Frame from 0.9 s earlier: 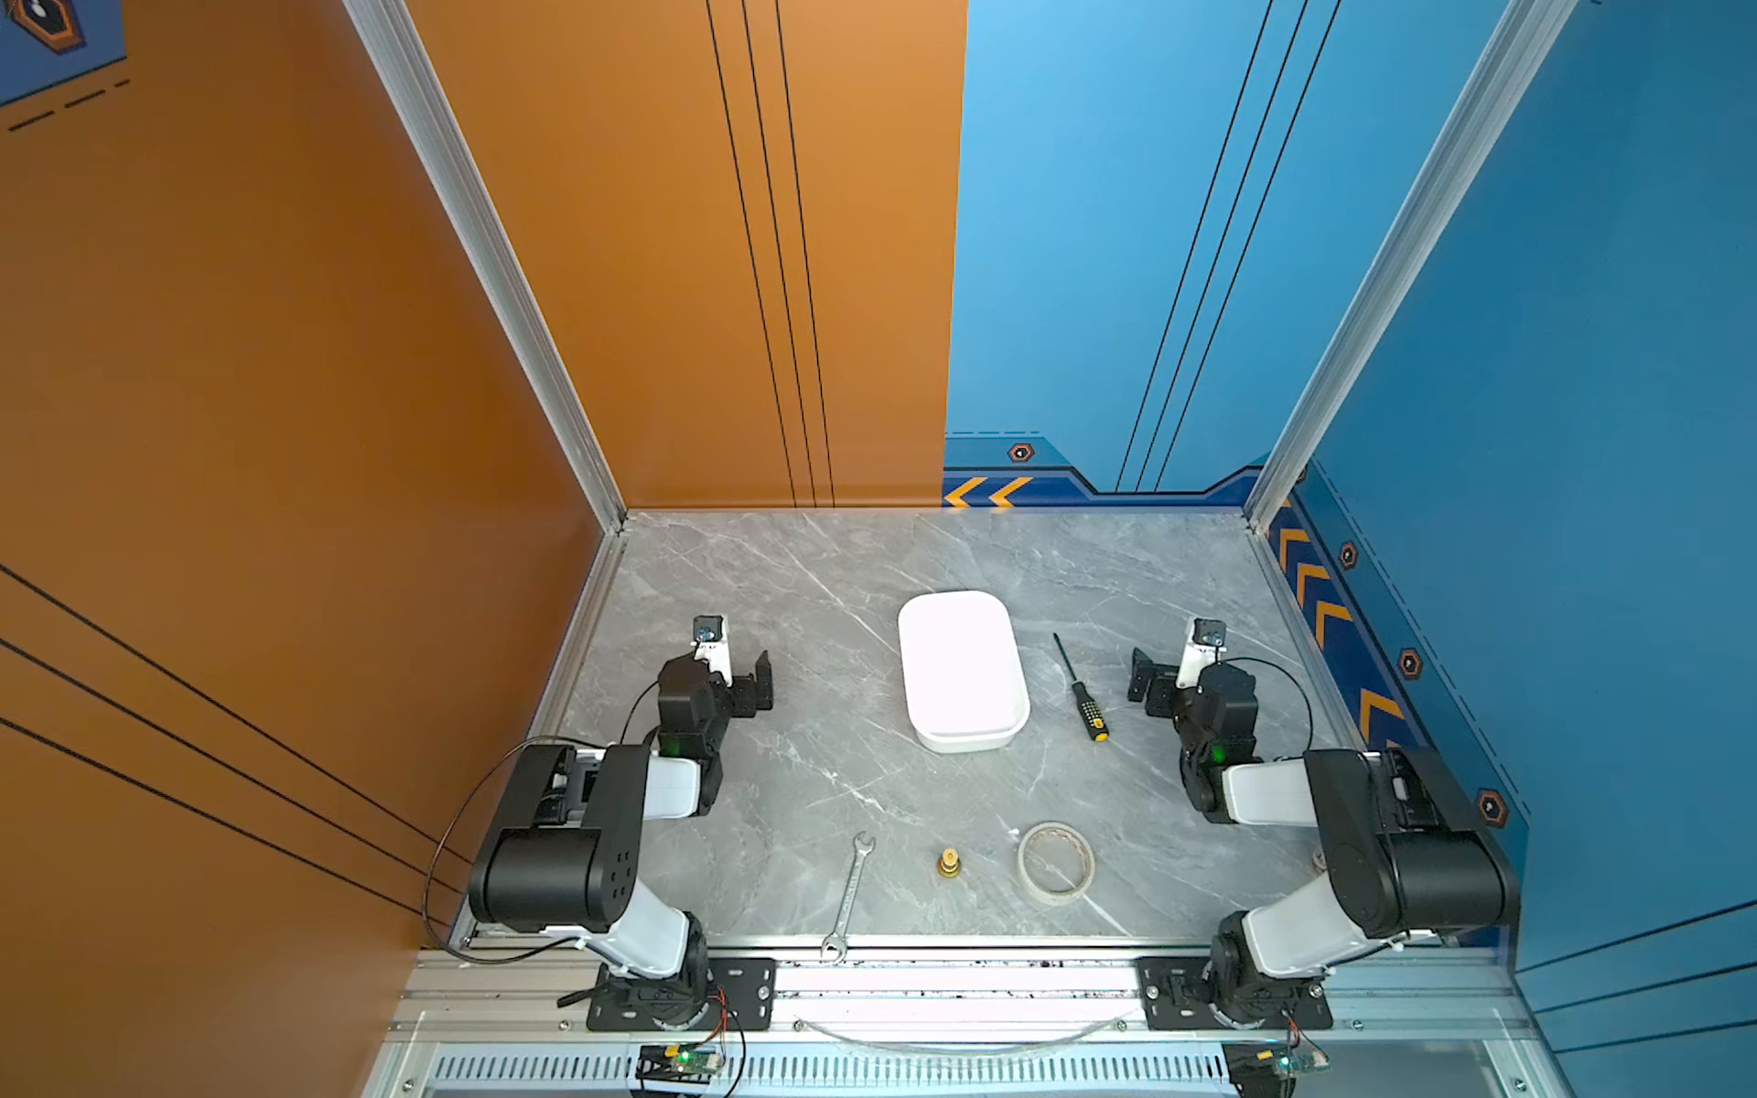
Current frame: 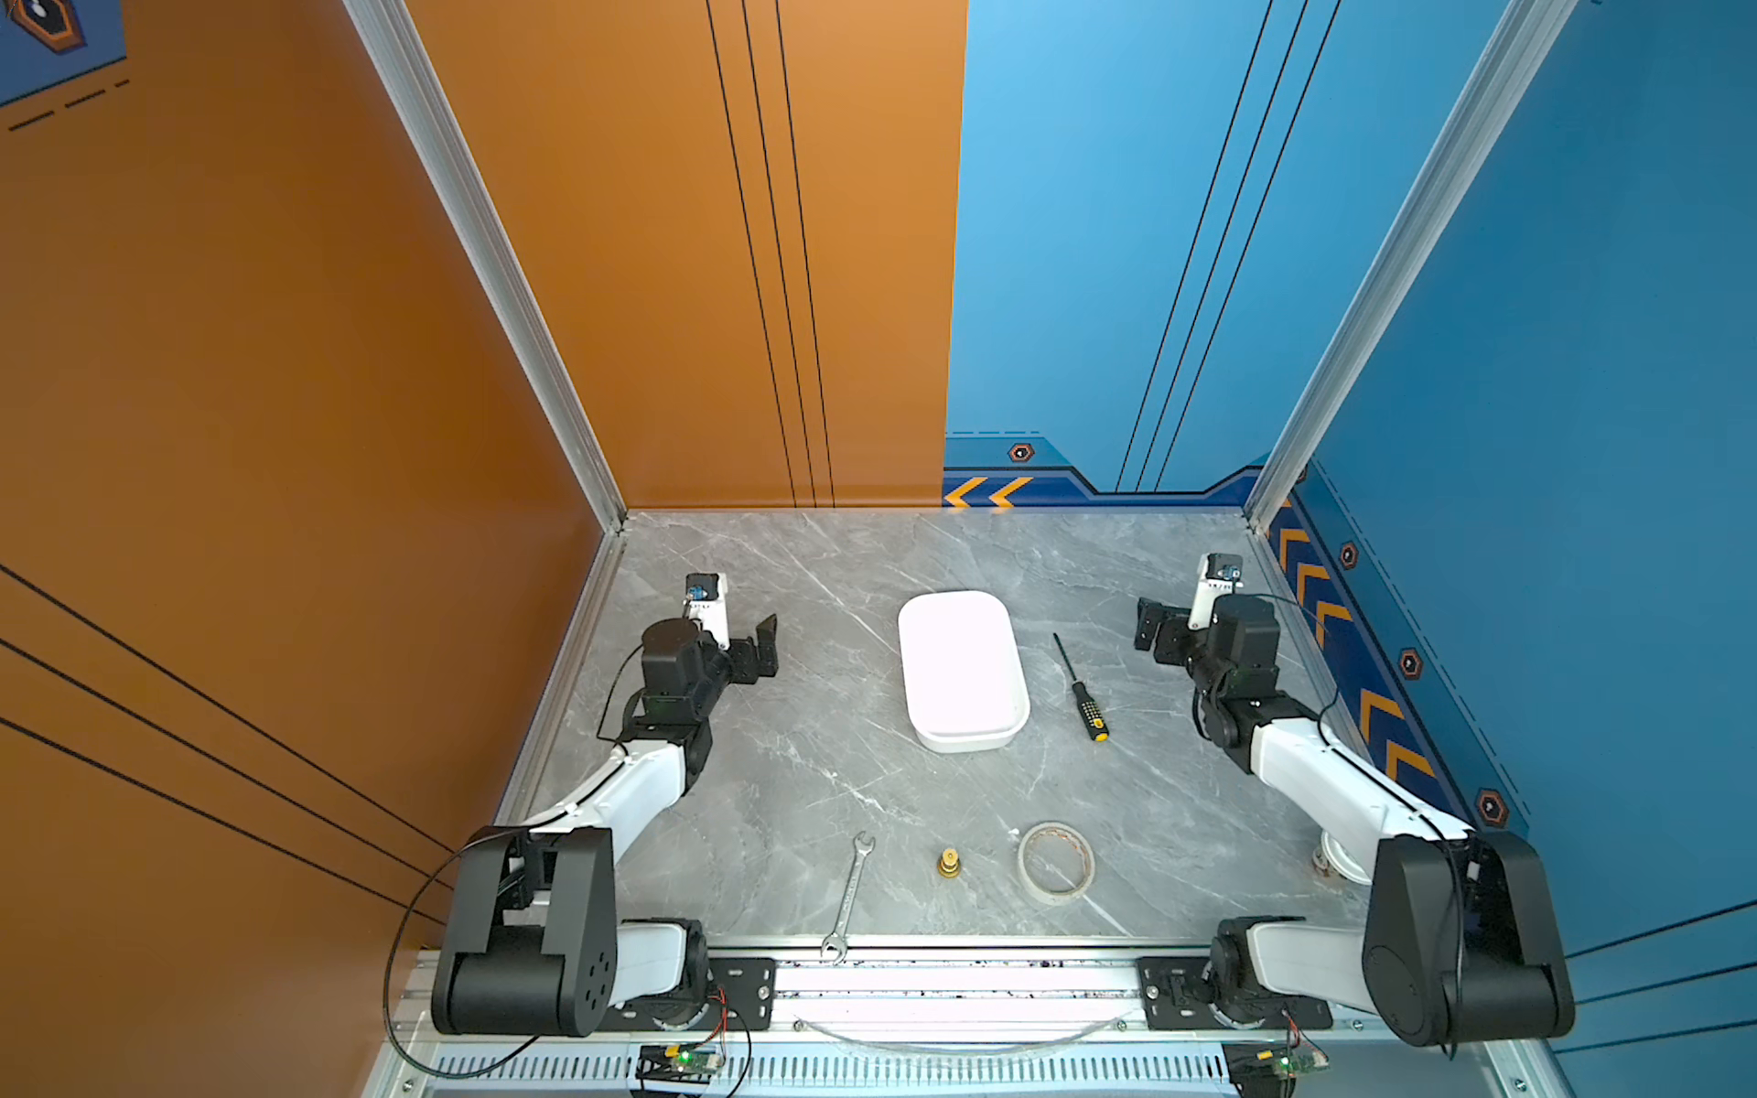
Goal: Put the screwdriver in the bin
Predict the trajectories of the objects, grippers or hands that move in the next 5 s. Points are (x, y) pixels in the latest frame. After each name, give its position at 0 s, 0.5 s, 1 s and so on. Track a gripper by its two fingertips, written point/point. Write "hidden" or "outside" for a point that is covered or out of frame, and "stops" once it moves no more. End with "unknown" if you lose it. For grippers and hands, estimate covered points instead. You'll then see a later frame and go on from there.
black and yellow screwdriver: (1082, 692) (1082, 692) (1082, 692) (1082, 692) (1082, 690) (1079, 682) (1057, 639) (996, 657) (968, 660) (962, 673) (961, 682)
left gripper: (774, 615)/(697, 612) (812, 630)/(759, 622) (840, 641)/(798, 629) (843, 642)/(799, 629) (845, 642)/(801, 629) (850, 649)/(806, 634) (861, 653)/(817, 637) (875, 651)/(831, 635) stops
right gripper: (1139, 598)/(1213, 604) (1091, 665)/(1150, 662) (1062, 710)/(1112, 702) (1069, 714)/(1110, 705) (1077, 714)/(1103, 708) (1076, 707)/(1096, 704) (1049, 664)/(1071, 664) (988, 684)/(1010, 682) (960, 689)/(982, 686) (953, 701)/(975, 698) (953, 709)/(975, 707)

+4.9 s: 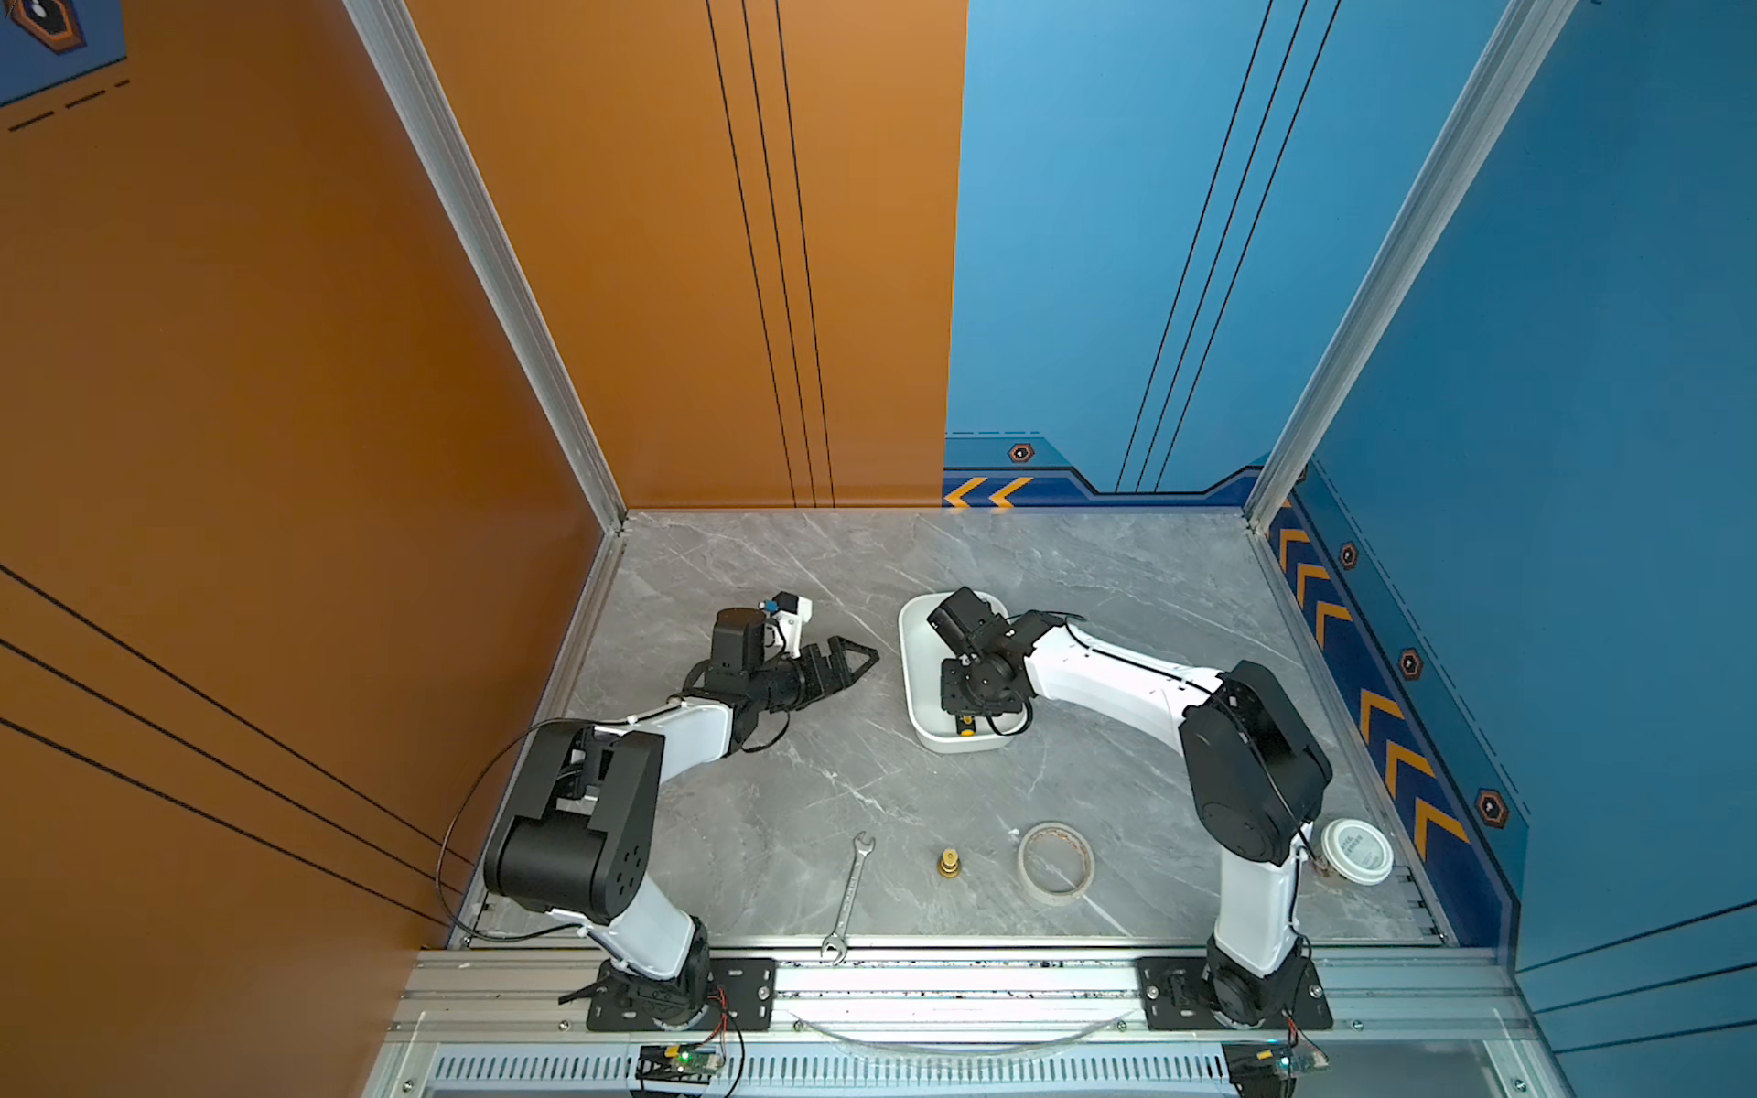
left gripper: (878, 653)/(835, 637) (878, 653)/(832, 634) (870, 648)/(826, 631) (867, 648)/(823, 631) (862, 648)/(818, 631) (834, 645)/(792, 632) (789, 643)/(728, 636) (766, 646)/(697, 643) stops
right gripper: (953, 708)/(975, 705) (953, 714)/(975, 711) (950, 714)/(980, 711) (945, 713)/(986, 711) (947, 708)/(991, 705) (1063, 655)/(1107, 652) (1152, 675)/(1206, 673) (1159, 667)/(1222, 670) (1154, 657)/(1221, 665) (1147, 647)/(1214, 656) (1142, 640)/(1211, 648)

